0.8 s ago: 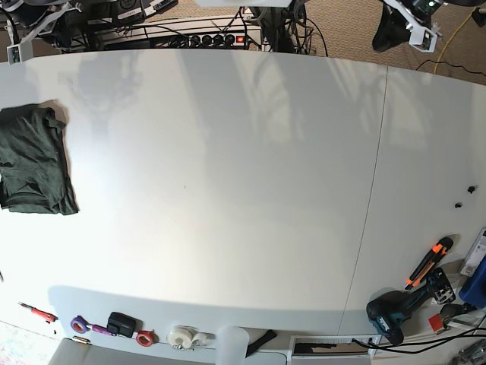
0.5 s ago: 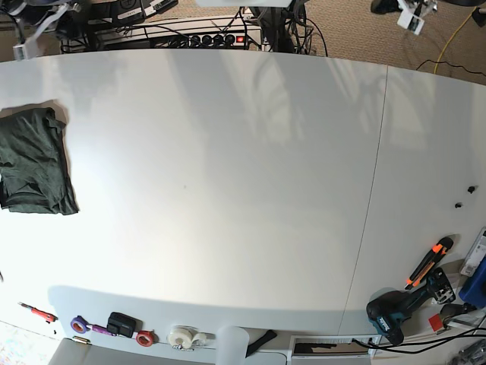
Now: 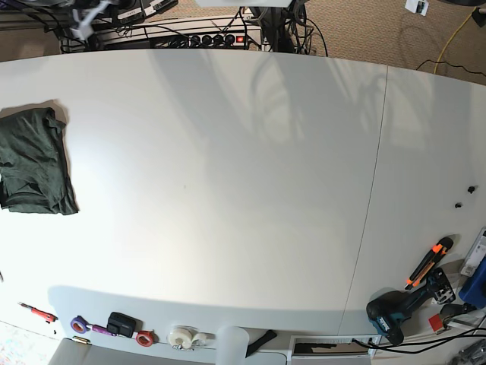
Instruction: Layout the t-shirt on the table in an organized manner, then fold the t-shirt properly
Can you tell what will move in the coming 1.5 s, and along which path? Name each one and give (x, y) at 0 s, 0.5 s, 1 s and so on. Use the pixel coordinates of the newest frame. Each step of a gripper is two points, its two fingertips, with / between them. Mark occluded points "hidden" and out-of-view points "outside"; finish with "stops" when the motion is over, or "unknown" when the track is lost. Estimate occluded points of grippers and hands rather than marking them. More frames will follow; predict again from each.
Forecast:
robot's left gripper: outside (387, 8)/(383, 9) (340, 23)/(336, 22) (330, 18)/(325, 16)
robot's right gripper: outside (178, 7)/(178, 6) (175, 21)/(174, 21) (188, 1)/(187, 1)

